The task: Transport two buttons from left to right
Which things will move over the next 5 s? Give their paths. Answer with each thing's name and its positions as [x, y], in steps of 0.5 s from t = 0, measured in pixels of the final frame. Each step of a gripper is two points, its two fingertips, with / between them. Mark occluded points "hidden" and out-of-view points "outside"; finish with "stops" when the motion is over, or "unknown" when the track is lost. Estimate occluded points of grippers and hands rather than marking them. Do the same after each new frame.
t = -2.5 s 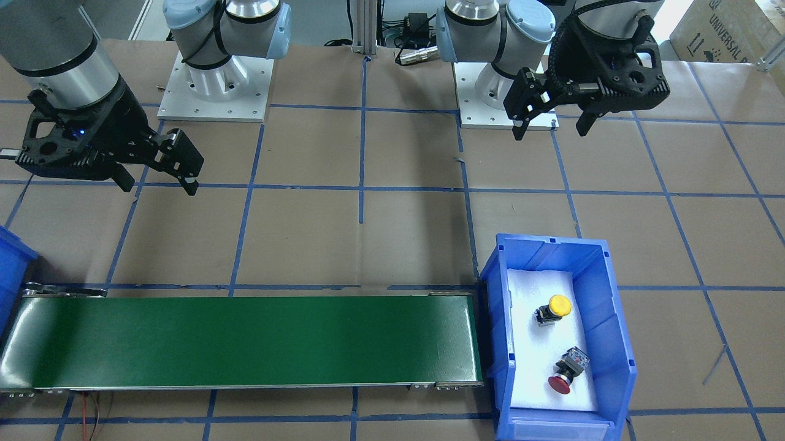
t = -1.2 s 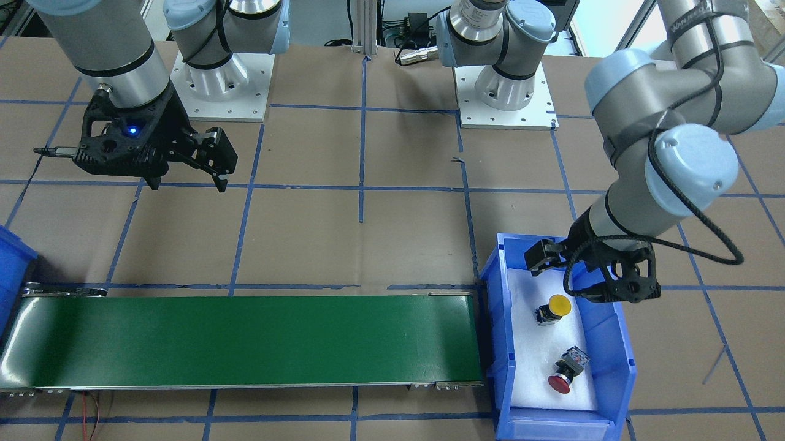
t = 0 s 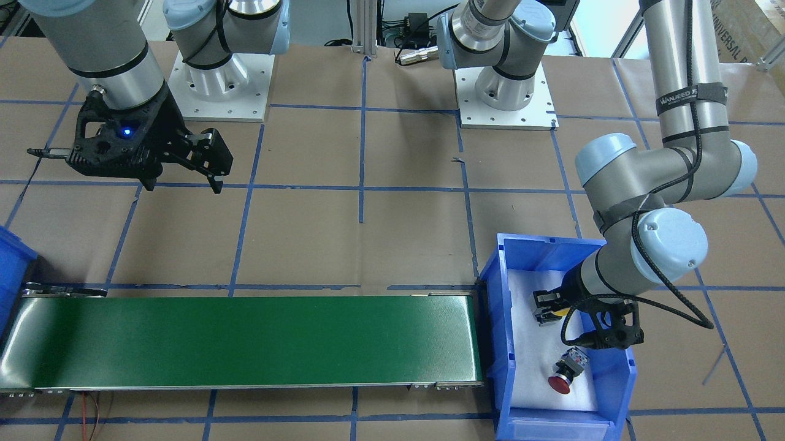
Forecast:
yellow push button: [553, 310] [561, 302] [526, 305] [483, 310] [440, 315] [433, 319] [427, 323] [420, 326] [411, 326] [402, 326] [395, 326]
robot's left gripper: [574, 306]/[536, 311] [573, 301]/[553, 304] [583, 298]/[561, 301] [532, 301]/[508, 305] [449, 312]/[425, 316] [441, 319]/[419, 323] [442, 322]/[416, 326] [492, 321]/[440, 330] [547, 330]/[492, 331] [581, 346]/[526, 328] [590, 355]/[540, 326]
robot's right gripper: [217, 189]/[156, 187] [213, 190]/[151, 188] [199, 195]/[137, 191] [202, 198]/[141, 195] [205, 198]/[144, 196] [205, 198]/[145, 196] [206, 199]/[146, 196] stops

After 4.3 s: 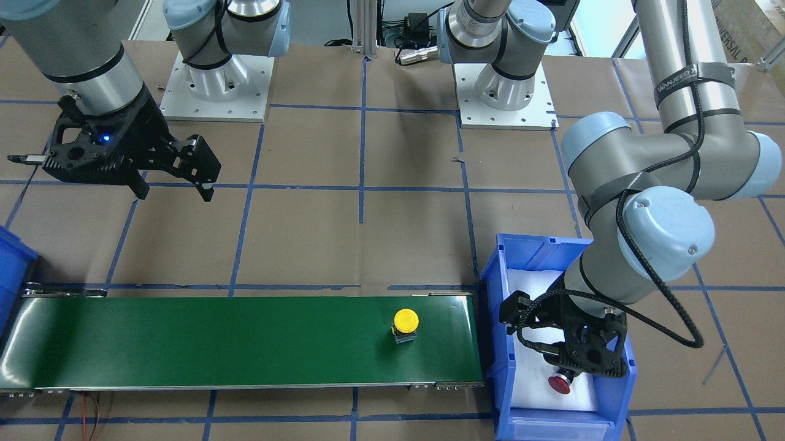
yellow push button: [405, 326] [397, 326] [390, 326] [382, 326] [373, 326] [365, 326] [356, 326] [348, 326] [339, 326] [330, 327] [321, 327]
red push button: [568, 370] [568, 370] [568, 370] [568, 370] hidden hidden hidden hidden [464, 310] [450, 324] [444, 329]
robot's left gripper: [570, 341]/[514, 330] [592, 353]/[539, 328] [593, 365]/[547, 333] [591, 391]/[546, 357] [585, 392]/[544, 361] [580, 385]/[563, 373] [588, 355]/[569, 347] [540, 309]/[519, 306] [474, 314]/[456, 316] [458, 328]/[441, 331] [457, 333]/[440, 335]

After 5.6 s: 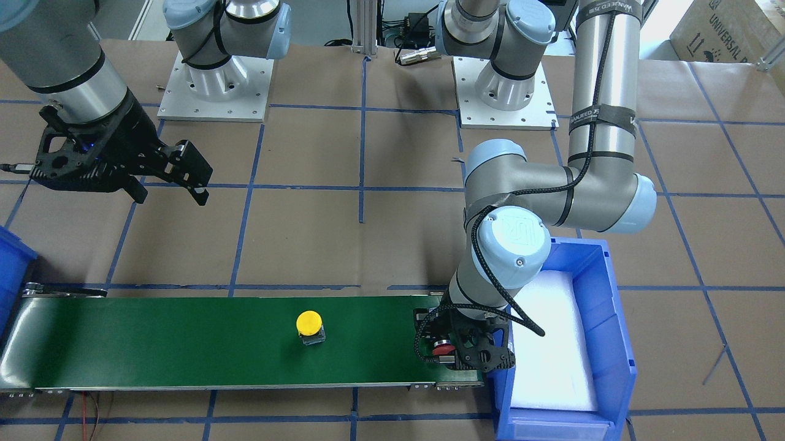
yellow push button: [310, 327] [302, 327] [293, 327] [284, 327] [276, 327] [267, 327] [258, 328] [250, 328] [241, 328] [233, 329] [226, 330]
red push button: [439, 333] [431, 333] [424, 332] [415, 332] [407, 332] [399, 332] [391, 332] [383, 332] [375, 333] [367, 333] [360, 333]
robot's left gripper: [462, 339]/[436, 340] [496, 321]/[441, 322] [542, 221]/[485, 224] [581, 129]/[521, 130] [579, 120]/[520, 120] [567, 117]/[508, 116] [593, 118]/[530, 120] [580, 131]/[521, 133] [573, 136]/[515, 137] [571, 133]/[513, 133] [573, 128]/[514, 128]
robot's right gripper: [203, 201]/[147, 199] [205, 201]/[148, 199] [206, 206]/[148, 205] [236, 224]/[175, 226] [247, 249]/[189, 252] [254, 271]/[199, 273] [252, 285]/[198, 286] [252, 297]/[197, 298] [250, 310]/[195, 310] [242, 319]/[187, 317] [241, 323]/[187, 321]

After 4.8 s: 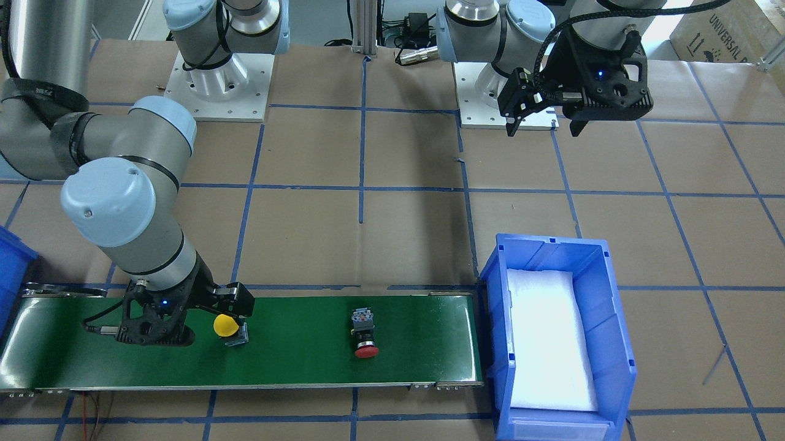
yellow push button: [229, 330] [222, 330] [215, 330] [130, 303] [9, 265] hidden hidden hidden hidden hidden hidden
red push button: [363, 333] [355, 333] [347, 333] [339, 333] [332, 333] [324, 333] [316, 333] [308, 333] [300, 333] [292, 333] [284, 334]
robot's right gripper: [241, 321]/[187, 319] [241, 326]/[188, 324] [232, 330]/[198, 329] [190, 320]/[164, 320] outside outside outside outside outside outside outside

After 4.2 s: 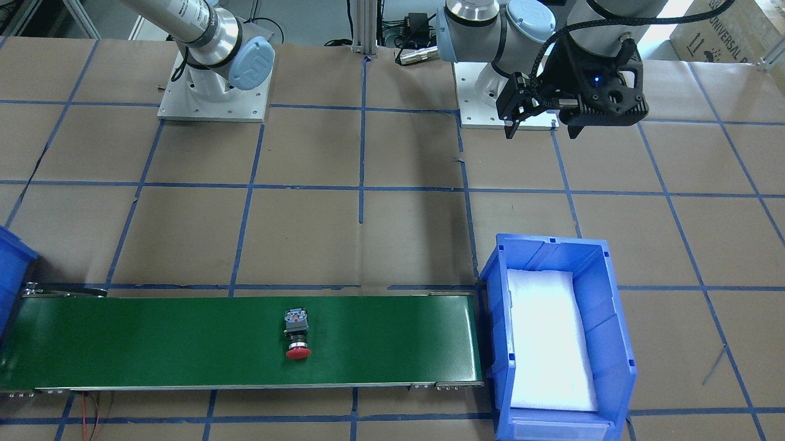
red push button: [297, 333] [289, 334] [281, 334] [273, 334] [264, 334] [256, 334] [248, 334] [240, 335] [232, 335] [224, 335] [216, 336]
robot's right gripper: outside outside outside outside [36, 318]/outside [172, 298]/[110, 302] [204, 290]/[149, 288] [210, 297]/[156, 295] [220, 309]/[166, 308] [225, 320]/[173, 319] [230, 325]/[179, 325]

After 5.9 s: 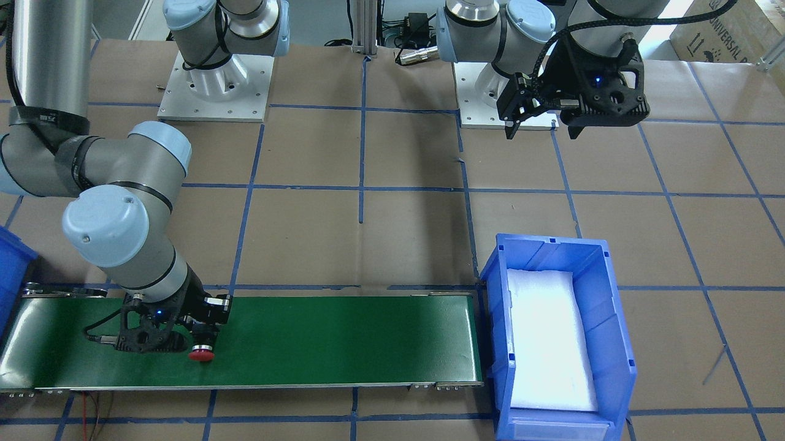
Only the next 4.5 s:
red push button: [204, 337] [155, 317] hidden hidden hidden hidden hidden hidden hidden hidden
robot's right gripper: [221, 327]/[192, 327] [179, 311]/[153, 311] outside outside outside outside outside outside outside outside

